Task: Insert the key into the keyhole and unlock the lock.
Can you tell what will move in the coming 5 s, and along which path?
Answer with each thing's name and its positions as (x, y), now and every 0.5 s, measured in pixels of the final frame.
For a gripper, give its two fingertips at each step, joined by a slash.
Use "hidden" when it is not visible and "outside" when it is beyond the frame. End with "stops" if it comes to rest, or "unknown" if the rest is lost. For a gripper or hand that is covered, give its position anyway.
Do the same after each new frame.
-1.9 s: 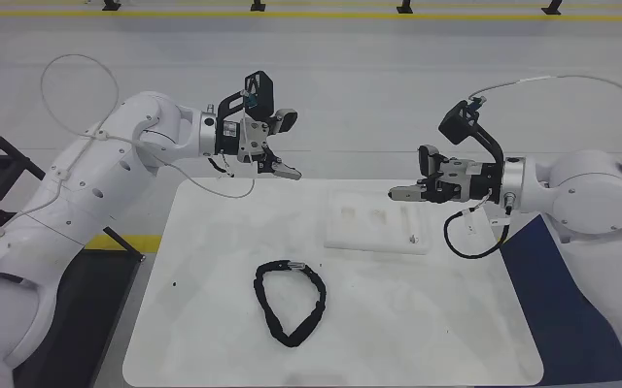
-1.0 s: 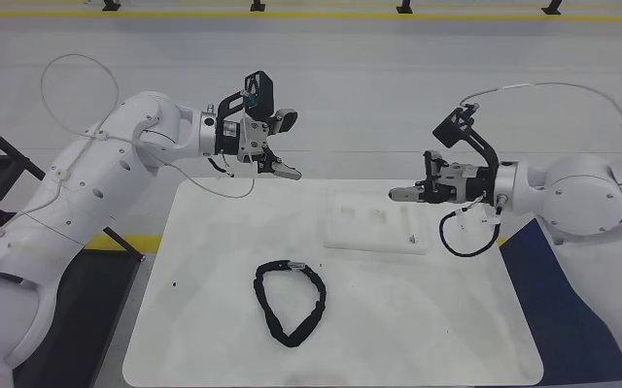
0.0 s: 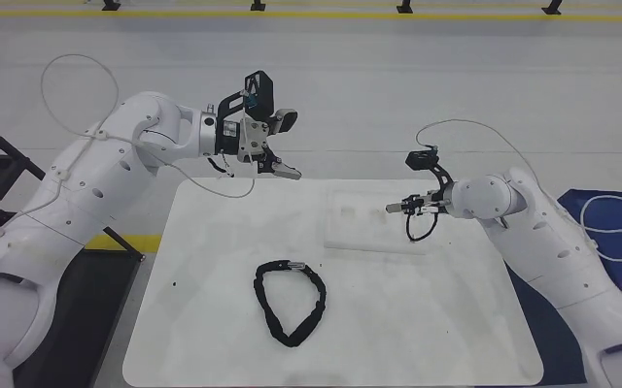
small silver key: (413, 239) (413, 239) (413, 239) (413, 239) hidden hidden hidden (396, 204) (396, 196) stops
robot's left gripper: (296, 117)/(300, 180) (296, 117)/(300, 180) (296, 117)/(301, 180) (296, 117)/(300, 180) (296, 117)/(301, 180) (296, 117)/(301, 180) (296, 117)/(300, 180) (296, 117)/(300, 180) (296, 117)/(300, 180) (296, 117)/(301, 180) (292, 180)/(290, 238)
robot's right gripper: (386, 209)/(428, 203) (387, 211)/(429, 205) (392, 236)/(435, 231) (395, 237)/(424, 234) (401, 240)/(417, 238) (410, 241)/(411, 241) (412, 222)/(413, 223) (391, 201)/(392, 201) (398, 198)/(398, 198) stops

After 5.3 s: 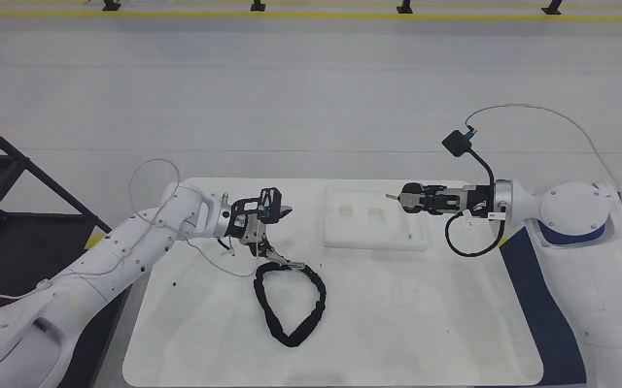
small silver key: (397, 198) (397, 198) (397, 198) (397, 198) (397, 198) (397, 198) (393, 209) (383, 231) (377, 242) (376, 244) (375, 247)
black chain lock: (290, 301) (290, 301) (290, 301) (290, 301) (290, 301) (291, 298) (301, 285) (321, 266) (333, 264) (341, 267) (348, 269)
robot's left gripper: (291, 209)/(286, 265) (289, 219)/(283, 273) (291, 228)/(286, 280) (296, 238)/(286, 287) (300, 245)/(289, 292) (299, 267)/(298, 269) (315, 242)/(315, 244) (334, 234)/(333, 236) (348, 241)/(347, 243) (354, 234)/(353, 236) (361, 243)/(360, 245)
robot's right gripper: (398, 199)/(398, 198) (398, 199)/(398, 198) (398, 199)/(398, 198) (398, 199)/(398, 198) (398, 199)/(398, 198) (398, 199)/(398, 198) (398, 199)/(398, 198) (381, 239)/(381, 238) (384, 238)/(384, 238) (388, 234)/(389, 234) (377, 246)/(378, 246)

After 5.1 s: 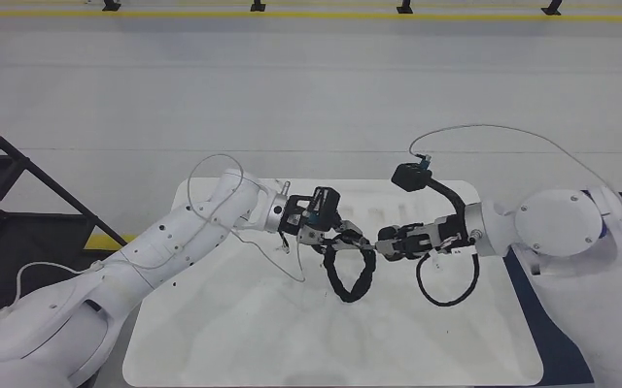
small silver key: (375, 247) (374, 246) (374, 245) (373, 244) (373, 243) (372, 243) (368, 242) (366, 236) (364, 226) (363, 215) (363, 216)
black chain lock: (350, 270) (349, 267) (349, 265) (348, 263) (348, 264) (347, 264) (347, 265) (345, 261) (343, 255) stops
robot's left gripper: (363, 242)/(362, 244) (365, 242)/(364, 244) (363, 242)/(362, 244) (362, 242)/(362, 244) (363, 244)/(362, 246) (363, 243)/(362, 245) (362, 240)/(362, 242) (364, 242)/(363, 244) (359, 240)/(359, 242) (351, 222)/(351, 224) (351, 220)/(351, 222)
robot's right gripper: (376, 247)/(376, 247) (370, 246)/(371, 246) (373, 243)/(374, 243) (374, 244)/(374, 244) (374, 242)/(375, 242) (373, 243)/(374, 243) (368, 245)/(369, 245) (365, 243)/(365, 243) (351, 236)/(385, 234) (362, 273)/(386, 227) (366, 274)/(386, 225)

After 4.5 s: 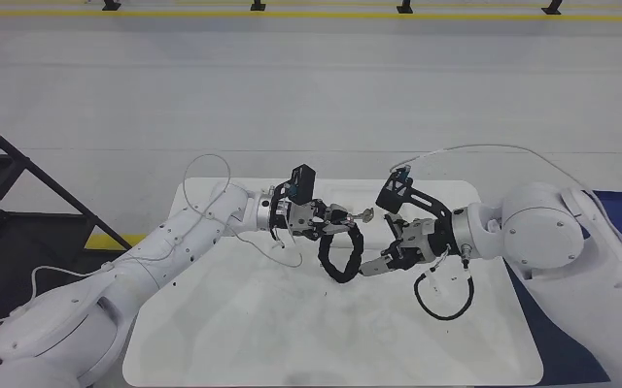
small silver key: (363, 215) (363, 216) (363, 216) hidden hidden hidden hidden hidden (359, 242) (358, 241) (354, 246)
black chain lock: (340, 248) (340, 250) (340, 253) (344, 259) (344, 260) (345, 265) (346, 265) (346, 266) (348, 267) (351, 271) (351, 276)
robot's left gripper: (351, 222)/(351, 224) (351, 220)/(351, 222) (351, 226)/(351, 227) (356, 231)/(356, 233) (354, 233)/(354, 234) (355, 240)/(355, 242) (355, 241)/(355, 243) (356, 242)/(356, 244) (359, 247)/(359, 248) (362, 249)/(362, 251) (355, 243)/(355, 245)
robot's right gripper: (362, 273)/(386, 227) (366, 274)/(386, 225) (358, 278)/(372, 209) (349, 283)/(362, 214) (357, 278)/(371, 209) (359, 272)/(370, 203) (358, 245)/(361, 221) (356, 237)/(360, 225) (356, 241)/(361, 232) (359, 238)/(359, 237) (351, 250)/(383, 213)

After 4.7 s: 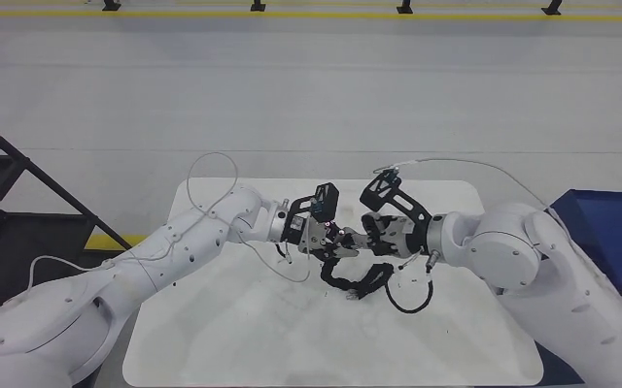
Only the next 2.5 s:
small silver key: (358, 241) (352, 250) (346, 259) (350, 277) (353, 295) (357, 312)
black chain lock: (352, 273) (351, 279) (350, 285) (349, 289) (348, 292) (347, 296)
robot's left gripper: (361, 248)/(361, 250) (346, 242)/(346, 244) (333, 263)/(333, 265) (337, 267)/(333, 303) (322, 185)/(321, 239) (322, 136)/(322, 198)
robot's right gripper: (351, 240)/(363, 227) (358, 254)/(391, 210) (372, 262)/(395, 210) (378, 266)/(395, 213) (383, 243)/(394, 192) (389, 207)/(399, 153)

